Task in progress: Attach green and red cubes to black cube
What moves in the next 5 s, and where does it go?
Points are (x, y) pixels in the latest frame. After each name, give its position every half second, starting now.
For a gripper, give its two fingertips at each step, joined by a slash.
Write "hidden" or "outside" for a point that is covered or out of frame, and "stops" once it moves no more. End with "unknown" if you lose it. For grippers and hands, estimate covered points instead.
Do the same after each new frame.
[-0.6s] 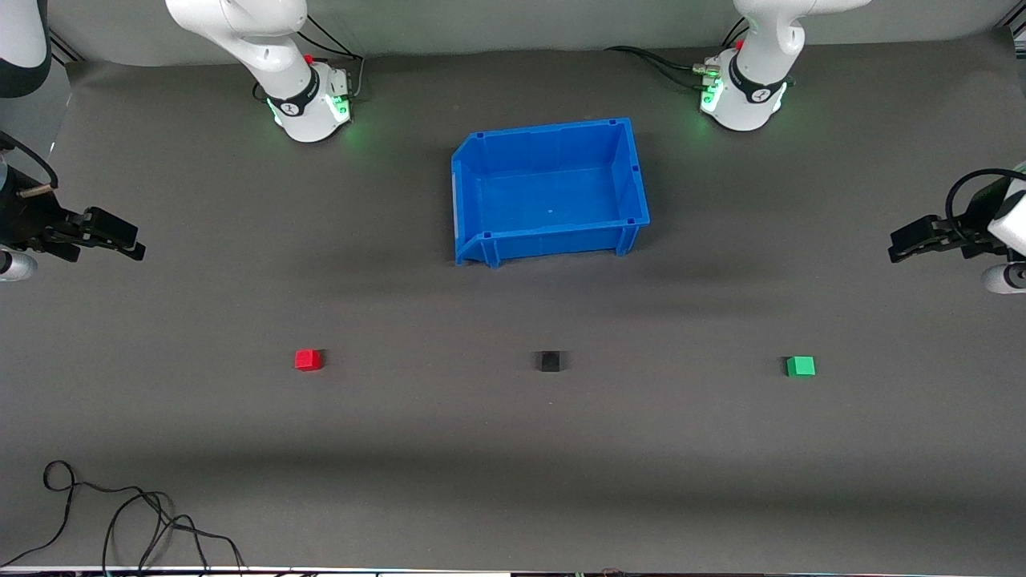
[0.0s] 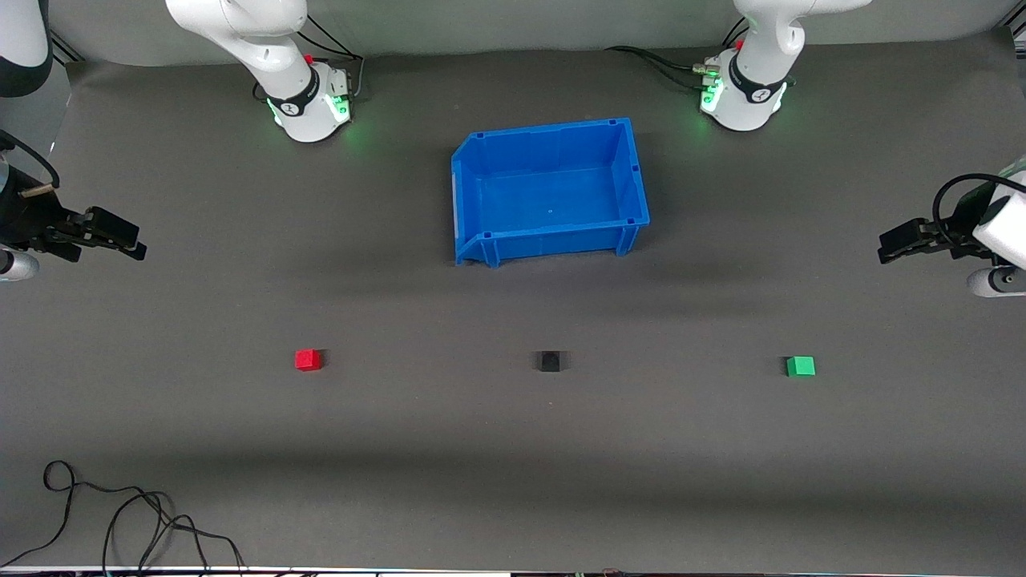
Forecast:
red cube: (308, 361) (308, 361) (308, 361) (308, 361) (308, 361) (308, 361) (307, 362) (308, 364) (311, 360) (319, 361) (356, 366)
green cube: (800, 367) (800, 367) (800, 367) (800, 367) (800, 367) (800, 367) (800, 370) (793, 382) (770, 398) (718, 394) (661, 377)
robot's left gripper: (883, 258)/(948, 254) (882, 279)/(941, 267) (873, 324)/(913, 294) (846, 367)/(857, 323) (817, 395)/(817, 352) (812, 389)/(811, 352) (806, 386)/(805, 364) (812, 394)/(811, 377) (786, 412)/(783, 393) (724, 404)/(720, 385) (682, 394)/(679, 376)
robot's right gripper: (82, 256)/(142, 255) (99, 248)/(141, 275) (153, 248)/(161, 301) (193, 290)/(190, 343) (254, 318)/(246, 365) (289, 324)/(284, 366) (299, 328)/(295, 369) (299, 336)/(294, 376) (304, 340)/(299, 379) (313, 352)/(311, 370) (339, 362)/(338, 380)

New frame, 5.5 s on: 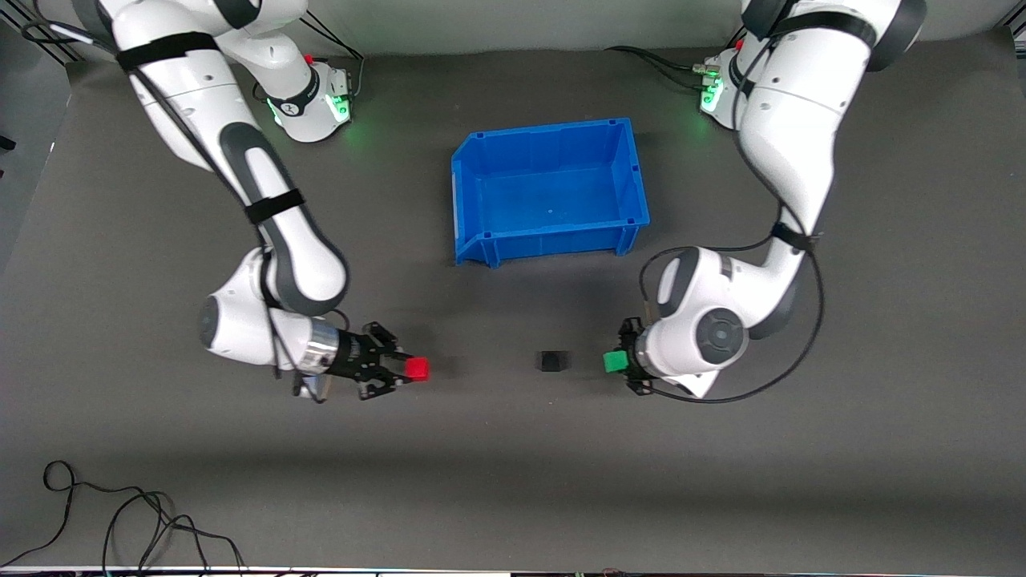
red cube: (417, 369) (489, 362) (519, 360) (529, 358) stops
green cube: (616, 362) (591, 365) (576, 361) stops
robot's left gripper: (620, 369)/(617, 352) (597, 376)/(594, 359) (576, 366)/(574, 350) (576, 368)/(574, 351) (573, 367)/(572, 351) (573, 370)/(571, 352) (586, 399)/(583, 355) (655, 414)/(661, 366) (761, 387)/(789, 343) (853, 332)/(908, 310) (899, 298)/(964, 295)
robot's right gripper: (409, 361)/(408, 379) (485, 356)/(485, 375) (517, 351)/(517, 368) (518, 352)/(518, 369) (526, 349)/(526, 369) (523, 348)/(521, 389) (446, 367)/(454, 410) (302, 375)/(330, 408) (194, 346)/(242, 359) (123, 314)/(179, 323) (96, 290)/(157, 294)

